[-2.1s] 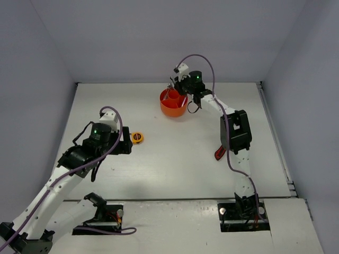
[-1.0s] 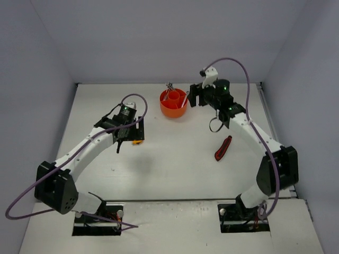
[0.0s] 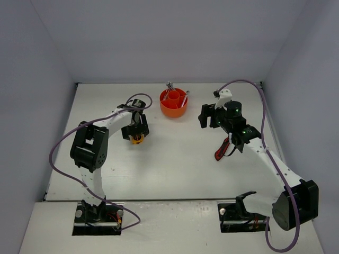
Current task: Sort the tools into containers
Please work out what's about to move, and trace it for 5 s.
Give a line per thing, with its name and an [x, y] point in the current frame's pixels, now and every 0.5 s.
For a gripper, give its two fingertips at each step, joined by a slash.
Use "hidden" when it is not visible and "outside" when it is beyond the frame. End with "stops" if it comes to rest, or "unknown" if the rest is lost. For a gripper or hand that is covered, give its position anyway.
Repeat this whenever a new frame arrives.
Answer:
yellow tape measure: [137, 138] [137, 136] [141, 123] [149, 114] [152, 114] [154, 114] [156, 114] [166, 104] stops
robot's left gripper: [130, 139]/[144, 136] [132, 140]/[142, 138] [138, 117]/[148, 119] [146, 111]/[154, 118] [150, 111]/[157, 121] [151, 112]/[159, 122] [152, 112]/[159, 121] [138, 111]/[152, 121] [123, 128]/[140, 131] [121, 132]/[138, 134] [121, 132]/[138, 134]
robot's right gripper: [199, 117]/[214, 113] [198, 118]/[213, 114] [185, 111]/[197, 107] [162, 109]/[171, 106] [155, 111]/[163, 109] [152, 115]/[160, 113] [153, 116]/[156, 115] [168, 102]/[171, 101] [175, 101]/[177, 98] [168, 102]/[169, 99] [167, 104]/[169, 100]

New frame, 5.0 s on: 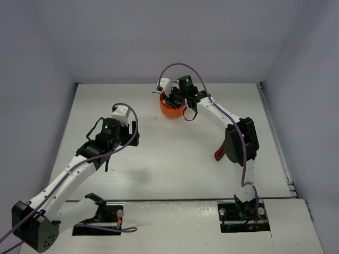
red and black utility knife: [223, 148] [223, 148] [223, 148] [223, 148] [223, 148] [224, 148] [225, 149] [203, 124] [188, 115] [185, 116] [185, 116]
robot's left gripper: [121, 132]/[138, 134] [121, 134]/[138, 136] [120, 135]/[137, 136] [124, 127]/[142, 129] [128, 128]/[146, 130] [131, 129]/[149, 132] [133, 130]/[151, 132] [151, 110]/[167, 112] [168, 105]/[180, 104] [176, 104]/[185, 103] [179, 109]/[184, 109]
robot's right gripper: [167, 104]/[169, 100] [169, 108]/[172, 102] [182, 98]/[197, 91] [219, 129]/[238, 135] [216, 145]/[231, 152] [219, 147]/[230, 152] [224, 146]/[229, 149] [198, 121]/[204, 119] [184, 115]/[189, 111] [180, 117]/[185, 113] [180, 117]/[185, 113]

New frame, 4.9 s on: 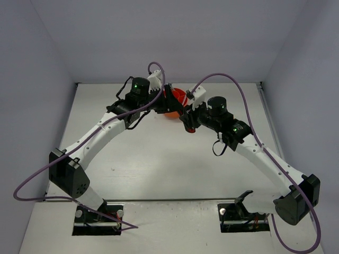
red and black utility knife: [185, 116] [183, 113] [176, 99] [170, 87] [173, 85] [173, 86] [172, 88] [172, 89] [173, 93] stops
robot's left gripper: [178, 108]/[184, 108] [181, 107]/[184, 107] [169, 86]/[173, 87] [171, 78]/[174, 80] [174, 74]/[177, 75] [173, 77]/[176, 78] [172, 78]/[175, 79] [172, 81]/[175, 82] [170, 85]/[176, 86] [160, 81]/[175, 85] [99, 86]/[126, 88]
robot's right gripper: [180, 117]/[185, 113] [180, 116]/[185, 111] [193, 117]/[213, 108] [204, 128]/[225, 124] [208, 128]/[230, 126] [212, 127]/[233, 126] [211, 128]/[232, 126] [210, 129]/[231, 126] [211, 129]/[232, 126] [215, 121]/[238, 120] [254, 109]/[283, 112]

